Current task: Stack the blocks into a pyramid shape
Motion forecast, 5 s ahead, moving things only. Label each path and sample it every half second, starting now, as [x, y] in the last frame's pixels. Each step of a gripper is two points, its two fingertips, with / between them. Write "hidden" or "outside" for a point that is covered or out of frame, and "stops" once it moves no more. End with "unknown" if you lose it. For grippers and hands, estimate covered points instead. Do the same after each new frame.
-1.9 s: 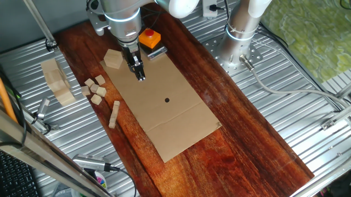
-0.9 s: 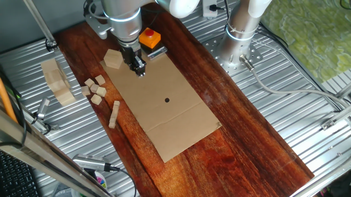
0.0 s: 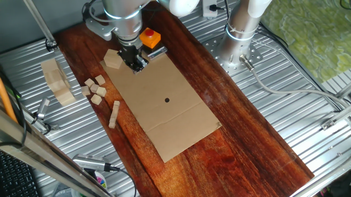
gripper: [136, 73]/[136, 73] [131, 75]/[131, 75] [118, 88]/[114, 86] [117, 99]/[110, 97] [119, 99]/[110, 97] [119, 100]/[110, 97] [119, 100]/[110, 97] [119, 99]/[111, 97] [118, 100]/[110, 98] [118, 101]/[110, 99] [120, 103]/[112, 102]

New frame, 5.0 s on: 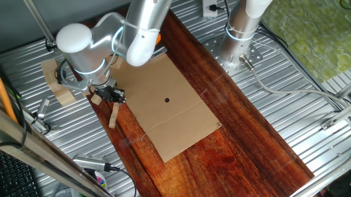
small wooden cube: [116, 103] [116, 103] [116, 103] [116, 103] [119, 100] [126, 94] [137, 90] [142, 89] [142, 89] [142, 85] [141, 85]
gripper: [120, 103]/[112, 102] [120, 105]/[112, 103] [121, 105]/[113, 103] [119, 105]/[115, 104] [121, 102]/[117, 101] [128, 95]/[124, 95] [141, 89]/[138, 90] [145, 89]/[141, 90] [144, 90]/[140, 91] [144, 85]/[141, 87] [143, 85]/[140, 87]

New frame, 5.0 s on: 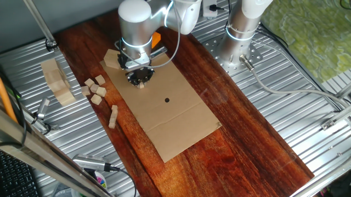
gripper: [143, 85]/[140, 87] [143, 85]/[140, 86] [144, 85]/[140, 87] [145, 85]/[138, 88] [145, 85]/[137, 88] [148, 82]/[136, 87] [142, 84]/[130, 89] [134, 92]/[121, 95] [123, 102]/[109, 104] [121, 105]/[108, 107] [121, 107]/[109, 109]

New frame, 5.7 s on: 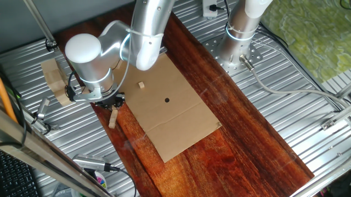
small wooden cube: [115, 108] [116, 105] [119, 100] [127, 96] [136, 93] [142, 90] [143, 88] stops
gripper: [118, 108]/[113, 109] [118, 107]/[114, 107] [123, 100]/[119, 101] [134, 94]/[130, 95] [141, 92]/[138, 93] [145, 91]/[141, 93] [145, 88]/[141, 89] stops

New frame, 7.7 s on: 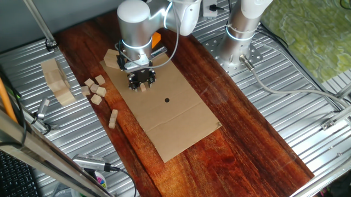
gripper: [148, 88]/[139, 91] [149, 86]/[137, 91] [151, 85]/[138, 89] [149, 87]/[140, 89] [138, 92]/[134, 92] [126, 102]/[117, 102] [126, 101]/[117, 101] [126, 101]/[117, 101] [126, 101]/[117, 102] [125, 102]/[116, 102] [116, 111]/[107, 111]

